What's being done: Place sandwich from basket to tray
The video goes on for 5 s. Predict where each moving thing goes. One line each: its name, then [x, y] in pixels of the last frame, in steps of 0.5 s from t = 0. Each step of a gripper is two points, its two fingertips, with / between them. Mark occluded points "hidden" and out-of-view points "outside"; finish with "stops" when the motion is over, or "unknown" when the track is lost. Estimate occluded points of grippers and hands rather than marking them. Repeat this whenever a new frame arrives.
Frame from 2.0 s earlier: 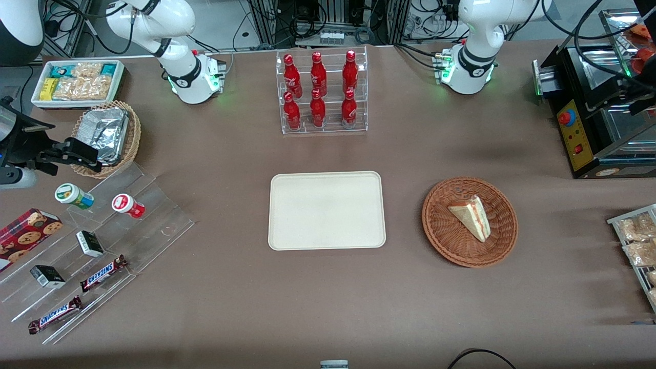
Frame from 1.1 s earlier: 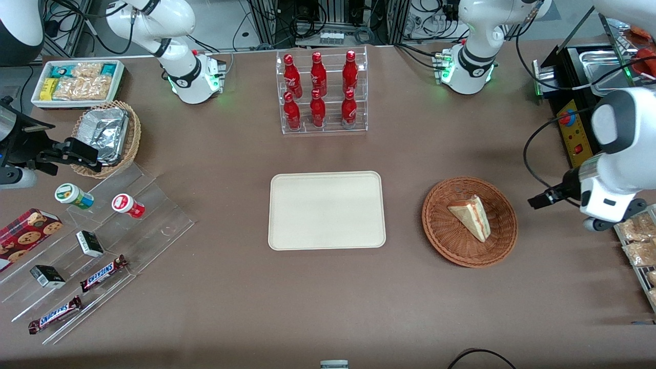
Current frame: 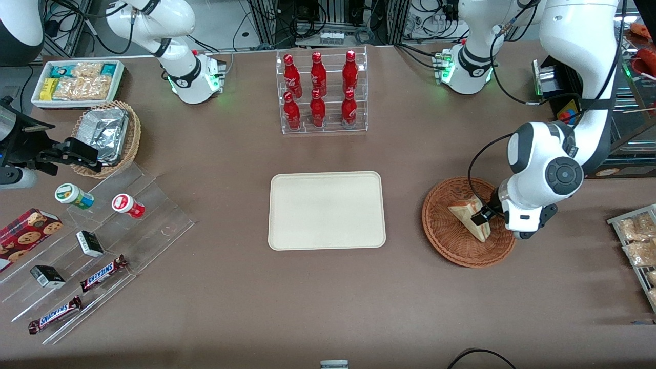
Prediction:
triangular sandwich: [472, 216] [472, 216] [472, 216] [475, 215] [454, 209] [412, 200] [372, 202] [350, 210] [344, 212] stops
gripper: [476, 218]/[496, 199] [464, 217]/[485, 199] [463, 213]/[481, 197] [471, 208]/[478, 203] [456, 192]/[460, 190] [409, 175]/[413, 173] [371, 181]/[376, 180] [346, 193]/[350, 193] [341, 199]/[345, 198] stops

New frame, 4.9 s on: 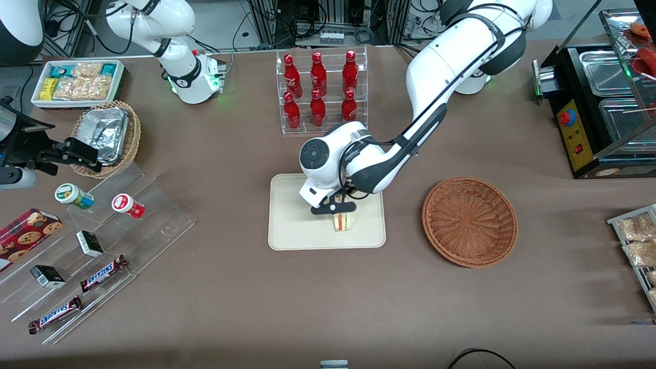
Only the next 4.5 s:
gripper: [339, 197]/[344, 196] [329, 199]/[353, 195] [336, 182]/[368, 173] [403, 166]/[439, 151] [450, 157]/[489, 143] [500, 155]/[541, 142] [532, 149]/[574, 139] [578, 132]/[623, 126] [585, 124]/[627, 120] [578, 119]/[620, 117]

